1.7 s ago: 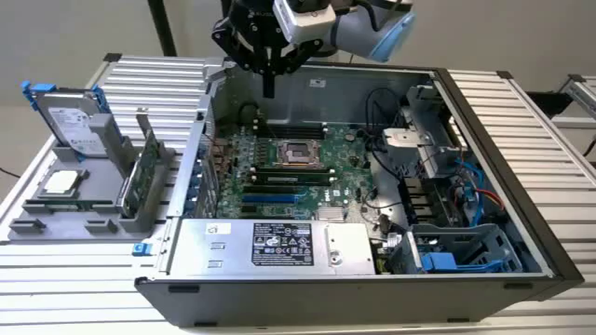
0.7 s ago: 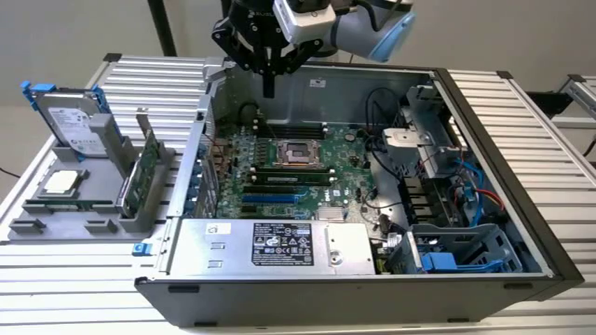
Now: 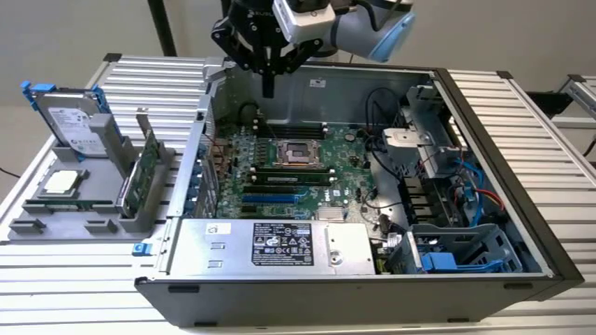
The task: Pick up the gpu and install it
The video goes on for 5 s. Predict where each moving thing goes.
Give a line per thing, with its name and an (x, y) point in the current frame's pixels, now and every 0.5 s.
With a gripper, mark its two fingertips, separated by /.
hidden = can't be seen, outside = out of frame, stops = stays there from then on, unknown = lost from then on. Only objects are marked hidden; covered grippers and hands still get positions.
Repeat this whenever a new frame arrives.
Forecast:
gripper: (264, 97)/(271, 97) (260, 97)/(266, 97) (255, 97)/(261, 97) (249, 97)/(255, 97) (244, 97)/(251, 97) (241, 96)/(247, 96) (238, 96)/(244, 96) (235, 96)/(241, 96) (230, 96)/(237, 96) (225, 96)/(231, 96) (220, 96)/(226, 96)

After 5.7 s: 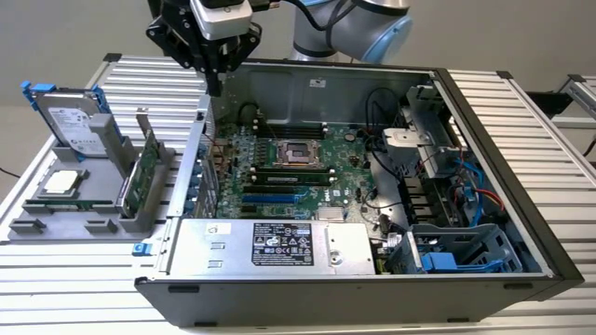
gripper: (212, 96)/(219, 96) (207, 95)/(213, 95) (200, 95)/(207, 95) (194, 95)/(200, 95) (187, 95)/(194, 95) (181, 95)/(187, 95) (175, 95)/(181, 95) (169, 95)/(175, 95) (163, 95)/(169, 95) (157, 96)/(163, 96) (150, 96)/(157, 96)

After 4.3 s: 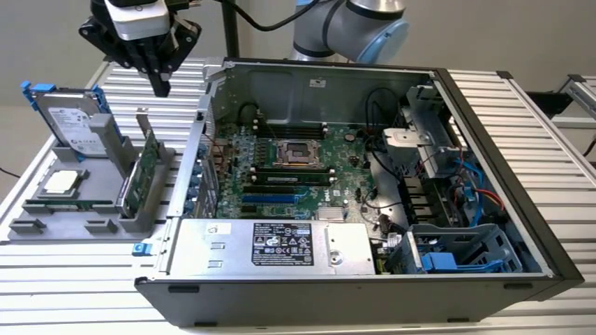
gripper: (159, 96)/(165, 96) (153, 96)/(159, 96) (146, 96)/(153, 96) (140, 97)/(146, 97) (134, 97)/(140, 97) (127, 98)/(134, 98) (121, 99)/(128, 99) (115, 99)/(122, 99) (109, 100)/(115, 100) (104, 100)/(111, 100) (100, 102)/(106, 102)

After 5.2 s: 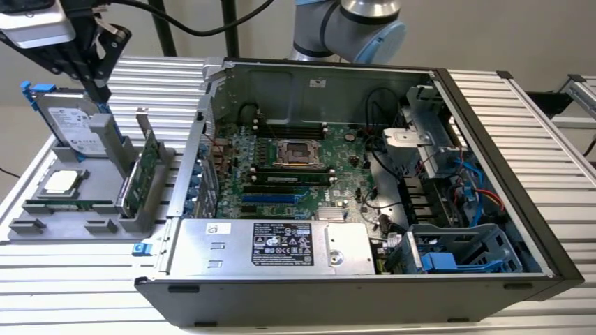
gripper: (98, 102)/(104, 102) (93, 103)/(100, 103) (90, 105)/(96, 105) (87, 106)/(94, 106) (86, 106)/(92, 106) (85, 107)/(91, 107) (85, 107)/(91, 107) (83, 107)/(93, 107) (79, 106)/(97, 108) (77, 107)/(100, 109) (76, 107)/(102, 110)

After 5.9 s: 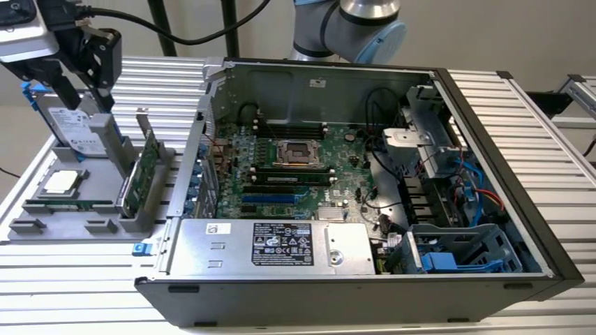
gripper: (74, 108)/(106, 112) (74, 109)/(107, 112) (74, 110)/(107, 113) (75, 110)/(108, 114) (76, 112)/(109, 115) (77, 114)/(109, 116) (78, 115)/(110, 118) (79, 116)/(111, 119) stops

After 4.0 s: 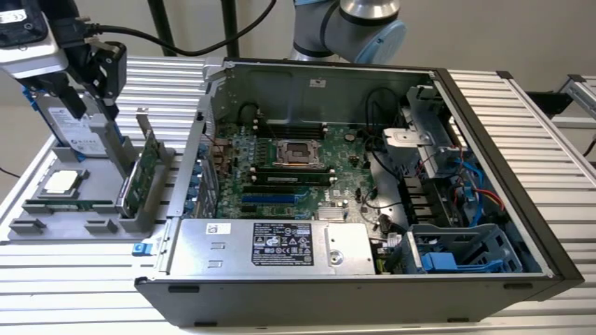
gripper: (79, 117)/(112, 120) (80, 119)/(112, 121) (80, 119)/(113, 122) (81, 120)/(114, 123) (82, 121)/(114, 123) (83, 122)/(115, 124) (84, 123)/(115, 125) (84, 124)/(116, 126) (85, 125)/(117, 128) (86, 128)/(118, 130) (87, 130)/(119, 132)

